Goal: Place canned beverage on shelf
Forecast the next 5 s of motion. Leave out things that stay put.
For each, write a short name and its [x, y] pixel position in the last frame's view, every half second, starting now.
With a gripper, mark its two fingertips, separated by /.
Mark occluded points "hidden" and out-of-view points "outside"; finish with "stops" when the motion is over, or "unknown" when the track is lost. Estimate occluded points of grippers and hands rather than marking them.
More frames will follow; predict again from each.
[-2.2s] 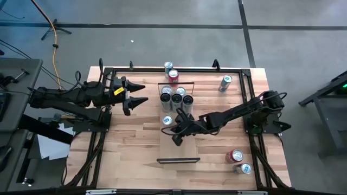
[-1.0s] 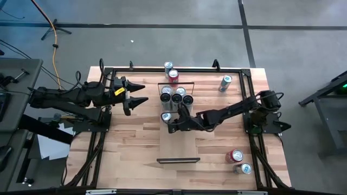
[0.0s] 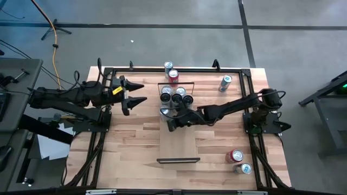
robot's right gripper: [167, 121]/[167, 121] [186, 111]/[186, 111] [201, 110]/[201, 110] [201, 97]/[201, 97] [203, 93]/[203, 93] [203, 94]/[203, 94] [203, 93]/[203, 88] [201, 94]/[205, 82] [201, 95]/[205, 82] [201, 95]/[205, 82] [205, 81]/[215, 75]

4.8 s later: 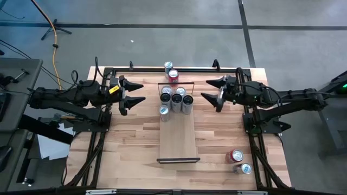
silver and teal can: [225, 83] [225, 83] [225, 83] [225, 83] [225, 83] [226, 82] [226, 71] [214, 74] [203, 84] [196, 92] [189, 101]
robot's right gripper: [201, 92]/[206, 81] [219, 71]/[234, 69] [225, 76]/[238, 78] [222, 77]/[234, 79] [220, 78]/[232, 80] [223, 80]/[230, 80] [228, 61]/[235, 60] [215, 70]/[219, 66] [206, 82]/[208, 75] [206, 82]/[207, 76] [193, 96]/[194, 89]

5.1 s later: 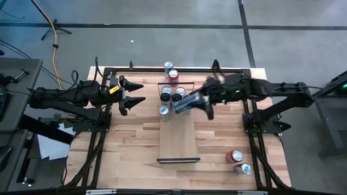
silver and teal can: [188, 102] hidden hidden hidden hidden hidden hidden hidden hidden [181, 129] [181, 129]
robot's right gripper: [188, 102]/[189, 94] [182, 125]/[183, 116] [181, 130]/[181, 122] [177, 132]/[178, 124] [177, 133]/[179, 123] [177, 133]/[179, 123] [177, 134]/[179, 122] [177, 134]/[180, 120] [177, 134]/[179, 119] [181, 127]/[183, 112] [193, 114]/[196, 97]

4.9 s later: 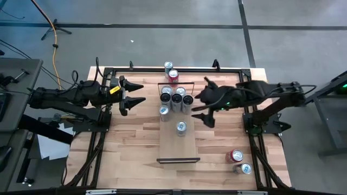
robot's right gripper: [192, 115]/[194, 98] [192, 112]/[195, 96] [193, 113]/[193, 95] [187, 120]/[181, 102] [184, 136]/[173, 123] [186, 134]/[174, 123] [186, 133]/[175, 122] [187, 134]/[175, 124] [185, 133]/[177, 125] [184, 131]/[177, 124] [182, 122]/[184, 114]

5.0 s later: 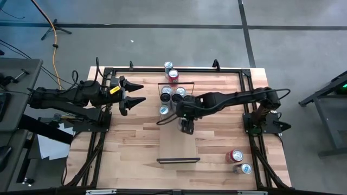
robot's right gripper: [182, 122]/[184, 114] [183, 120]/[186, 112] [182, 121]/[185, 112] [181, 122]/[184, 112] [181, 122]/[184, 112] [181, 122]/[184, 112] [183, 128]/[184, 113] [186, 118]/[186, 103] [185, 115]/[180, 99] [190, 125]/[178, 115] [189, 125]/[176, 116]

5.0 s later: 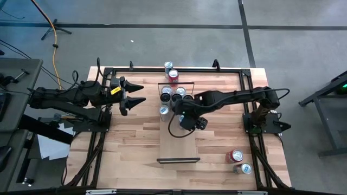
silver and teal can: [183, 122] [183, 122] [183, 122] [178, 120] [176, 118] [178, 117] [179, 115] stops
robot's right gripper: [189, 125]/[176, 116] [187, 124]/[176, 116] [186, 123]/[178, 117] [185, 121]/[178, 115] [177, 116]/[178, 107] [178, 114]/[181, 106] [177, 114]/[181, 104] [175, 114]/[178, 104] [177, 114]/[178, 103] [196, 114]/[196, 114] [190, 115]/[190, 115]

